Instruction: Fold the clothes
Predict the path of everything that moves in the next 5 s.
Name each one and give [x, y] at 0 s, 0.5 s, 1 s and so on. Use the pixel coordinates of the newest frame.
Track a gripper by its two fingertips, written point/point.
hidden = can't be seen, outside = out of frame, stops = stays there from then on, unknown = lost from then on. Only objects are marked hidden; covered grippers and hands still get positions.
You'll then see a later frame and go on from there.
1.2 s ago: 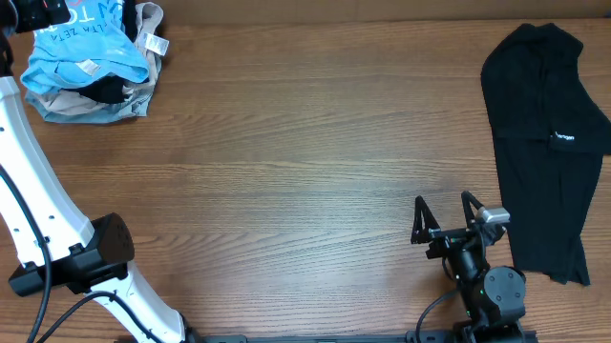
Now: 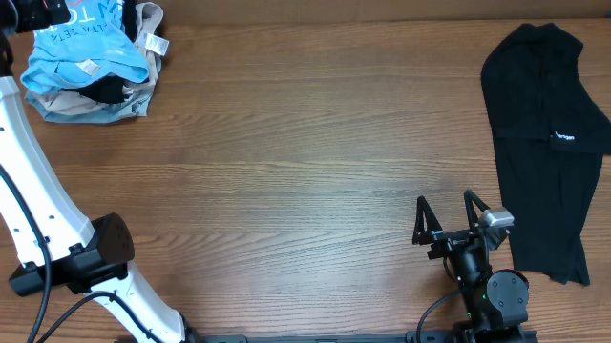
robot's left gripper: outside outside [108, 26]/[174, 29] [149, 128]/[211, 137] [151, 152]/[213, 163] [149, 187]/[207, 190] [162, 200]/[214, 202] stops

